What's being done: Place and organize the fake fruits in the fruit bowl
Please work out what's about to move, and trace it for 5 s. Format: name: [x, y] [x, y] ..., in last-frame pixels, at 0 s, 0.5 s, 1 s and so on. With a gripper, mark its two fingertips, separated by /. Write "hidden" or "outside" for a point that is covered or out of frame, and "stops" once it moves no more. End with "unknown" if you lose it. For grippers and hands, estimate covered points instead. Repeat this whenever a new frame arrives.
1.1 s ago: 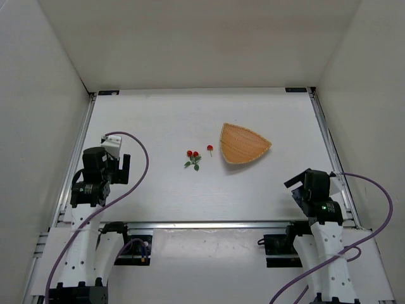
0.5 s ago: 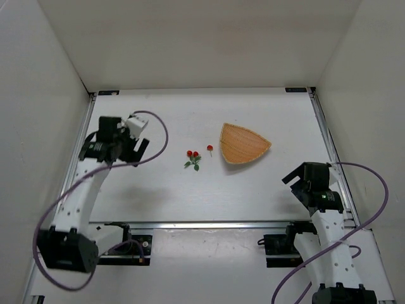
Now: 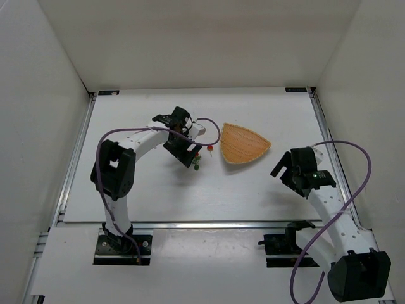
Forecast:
red cherry pair with green leaves: [193, 160] [193, 159] [199, 152] [233, 119] [241, 141] [242, 148] stops
single red cherry with stem: [210, 149] [210, 149] [210, 149] [210, 149] [210, 149] [210, 149] [210, 149] [210, 149] [210, 149] [219, 147] [250, 142]
robot's left gripper: [176, 155]/[189, 166] [187, 164]/[194, 169] [189, 163]/[189, 163] [232, 118]/[232, 118] [233, 135]/[243, 149] [181, 100]/[199, 112] [118, 134]/[138, 137] stops
robot's right gripper: [275, 174]/[294, 187] [276, 174]/[295, 187] [278, 174]/[297, 186] [277, 171]/[297, 183] [279, 163]/[299, 175] [242, 142]/[264, 143] [195, 140]/[211, 135] [203, 142]/[217, 140] [205, 148]/[213, 146] [209, 144]/[214, 143] [251, 143]/[256, 144]

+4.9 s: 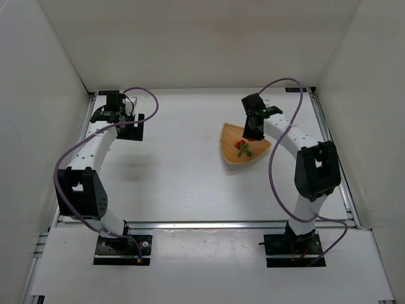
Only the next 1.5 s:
single red cherry with stem: [251, 140] [250, 150] stops
robot's left gripper: [119, 137]/[139, 139] [113, 135]/[135, 137] [81, 142]/[105, 139] [80, 154]/[105, 151]
robot's right gripper: [247, 138]/[253, 139] [247, 139]/[267, 143] [291, 160]/[310, 175] [294, 163]/[311, 180]

